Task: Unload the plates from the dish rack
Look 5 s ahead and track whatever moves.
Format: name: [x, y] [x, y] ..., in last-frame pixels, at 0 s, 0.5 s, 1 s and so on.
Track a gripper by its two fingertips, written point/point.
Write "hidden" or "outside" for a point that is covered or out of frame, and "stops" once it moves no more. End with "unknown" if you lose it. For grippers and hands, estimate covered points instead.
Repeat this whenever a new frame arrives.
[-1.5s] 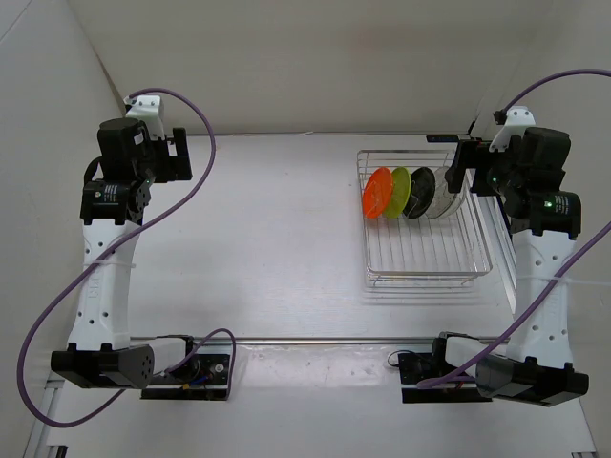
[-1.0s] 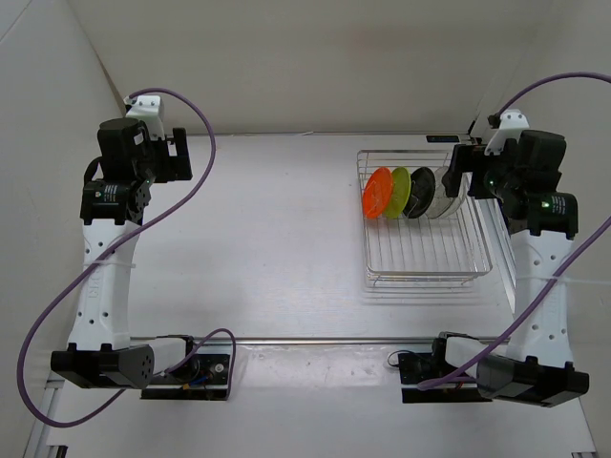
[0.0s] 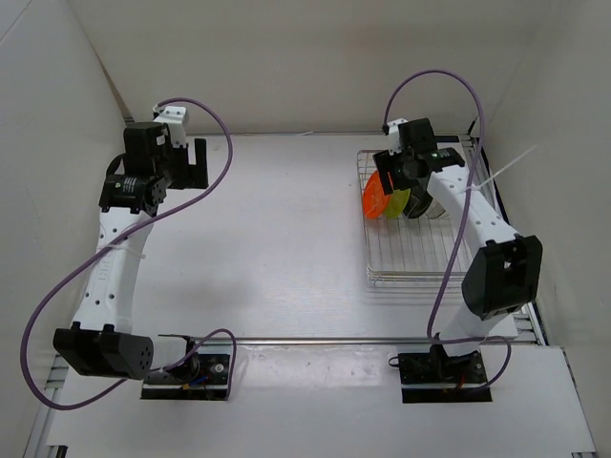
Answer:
orange plate: [377, 193] [377, 193] [377, 193] [378, 188] [377, 173] [376, 159] [355, 182] [348, 190] [344, 194] [308, 216] [306, 227]
robot's left gripper: [170, 170]/[206, 172] [165, 170]/[202, 173] [165, 174]/[202, 177] [165, 176]/[201, 179] [163, 174]/[200, 177] [210, 147]/[241, 155] [311, 170]/[328, 184] [323, 175]/[332, 184] [324, 178]/[324, 178] [284, 205]/[284, 205] [285, 219]/[289, 220]
robot's right gripper: [385, 188]/[408, 180] [380, 185]/[399, 177] [387, 183]/[393, 180] [389, 177]/[390, 177] [399, 160]/[399, 160] [405, 138]/[405, 138] [369, 166]/[369, 166] [369, 166]/[369, 166] [359, 177]/[385, 161] [398, 168]/[433, 160] [397, 177]/[430, 169]

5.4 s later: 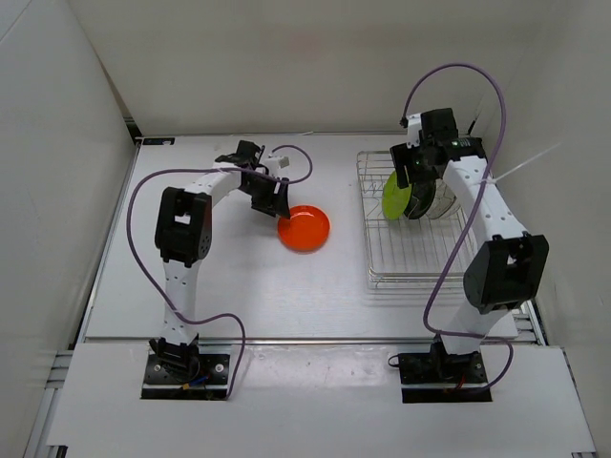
green plate: [396, 193] [396, 193] [399, 193] [410, 180] [404, 162] [378, 179] [373, 179] [312, 201] [299, 216] [302, 219] [305, 226]
robot's left gripper: [275, 215]/[289, 217] [241, 180]/[265, 186] [230, 176]/[256, 184] [225, 169]/[252, 176] [263, 129]/[287, 140] [342, 156]/[358, 173] [352, 165]/[352, 165] [293, 194]/[293, 194] [282, 206]/[282, 206] [281, 207]/[287, 209] [273, 202]/[295, 211]
robot's right gripper: [399, 184]/[422, 178] [409, 185]/[417, 182] [411, 182]/[411, 181] [424, 167]/[424, 167] [443, 147]/[443, 147] [401, 169]/[401, 169] [399, 167]/[401, 166] [398, 179]/[430, 170] [401, 179]/[434, 171] [401, 181]/[434, 172] [415, 182]/[446, 174]

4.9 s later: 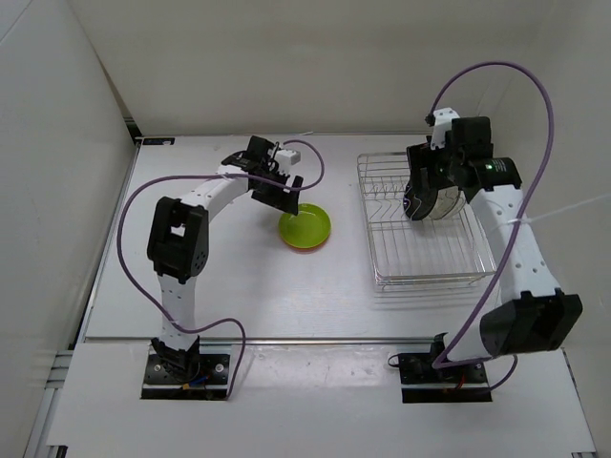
black plate: [421, 195] [421, 195] [421, 195] [422, 195] [426, 192] [437, 181] [393, 183] [372, 188] [356, 198] [313, 205] [299, 211]
robot's left gripper: [274, 204]/[296, 213] [254, 166]/[281, 179] [247, 169]/[275, 182] [246, 172]/[274, 185] [246, 172]/[274, 184] [247, 166]/[275, 179] [300, 153]/[322, 173] [339, 169]/[355, 189] [349, 175]/[349, 175] [289, 204]/[289, 204] [284, 199]/[284, 199]
robot's right gripper: [412, 182]/[444, 174] [428, 192]/[447, 186] [438, 188]/[440, 187] [441, 187]/[441, 187] [445, 189]/[445, 189] [465, 174]/[465, 174] [436, 164]/[436, 164] [396, 178]/[396, 178] [386, 185]/[406, 172] [393, 189]/[422, 177] [394, 190]/[423, 179]

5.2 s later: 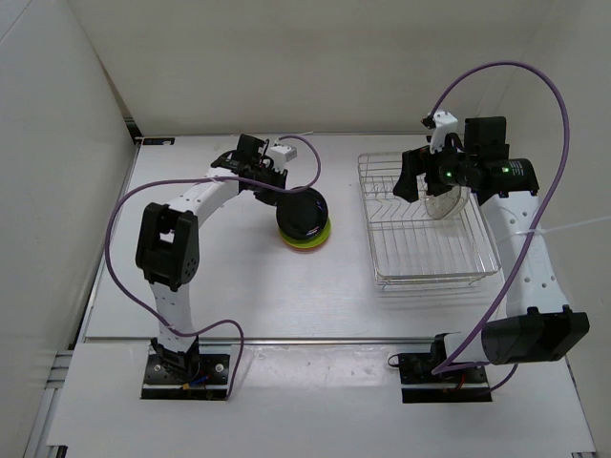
smoky glass plate: [442, 195] [442, 195] [442, 195] [442, 195] [442, 195] [442, 195] [442, 195] [442, 195] [446, 193] [461, 168] [413, 173]
robot's left gripper: [285, 204]/[286, 204] [285, 199]/[289, 200] [278, 201]/[292, 207] [251, 164]/[278, 176] [221, 164]/[254, 177] [217, 169]/[250, 181] [213, 168]/[246, 180] [213, 168]/[246, 180] [214, 168]/[246, 180] [217, 169]/[249, 180] [285, 157]/[308, 173]
robot's right gripper: [394, 190]/[424, 179] [397, 197]/[427, 187] [403, 194]/[434, 184] [435, 193]/[456, 187] [451, 178]/[465, 173] [453, 179]/[465, 174] [457, 182]/[460, 180] [462, 182]/[462, 182] [467, 185]/[467, 185] [488, 154]/[488, 154] [428, 166]/[428, 166]

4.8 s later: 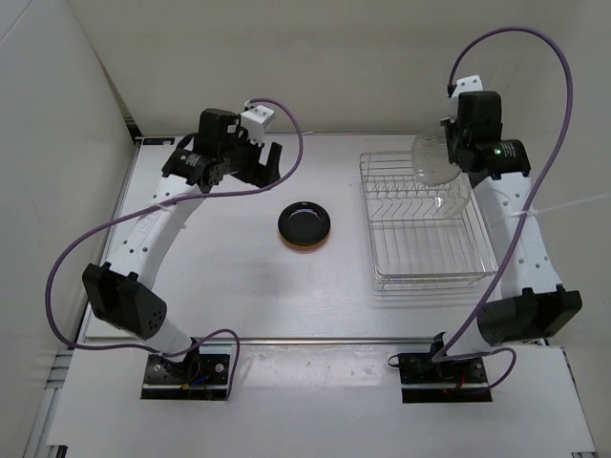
smoky glass plate: [437, 157] [368, 201] [366, 198] [355, 195] [300, 209] [300, 257] [302, 288] [306, 287] stops
robot's left gripper: [252, 164]/[280, 177] [327, 176]/[344, 193] [329, 177]/[342, 189] [336, 178]/[336, 178] [265, 190]/[265, 190] [282, 255]/[282, 255] [287, 267]/[287, 267] [289, 268]/[289, 268] [288, 265]/[293, 269] [269, 232]/[287, 251] [237, 203]/[263, 222]
robot's right gripper: [465, 148]/[465, 148] [391, 189]/[391, 189] [390, 186]/[390, 186] [382, 188]/[395, 183] [381, 200]/[407, 190] [386, 199]/[414, 188] [388, 198]/[417, 187] [389, 198]/[418, 187] [390, 199]/[418, 188] [408, 199]/[441, 188] [449, 178]/[478, 169]

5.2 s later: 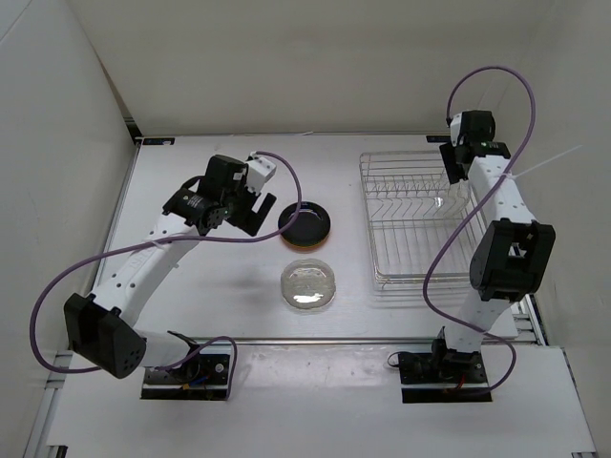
clear glass plate: [453, 195] [453, 195] [453, 195] [453, 195] [458, 180] [446, 156] [388, 189] [385, 182] [385, 173] [380, 168] [372, 170]
robot's left gripper: [232, 203]/[259, 221] [230, 202]/[258, 221] [228, 202]/[256, 220] [229, 202]/[257, 220] [225, 201]/[254, 217] [242, 177]/[272, 191] [317, 160]/[336, 167] [335, 157]/[352, 166] [334, 158]/[352, 167] [346, 158]/[360, 166] [353, 155]/[354, 155]
robot's right gripper: [460, 178]/[484, 171] [465, 182]/[481, 178] [468, 186]/[471, 186] [473, 186]/[473, 186] [486, 169]/[486, 169] [474, 146]/[474, 146] [415, 185]/[415, 185] [407, 178]/[407, 178] [412, 172]/[412, 172] [403, 166]/[403, 166] [398, 167]/[398, 167]

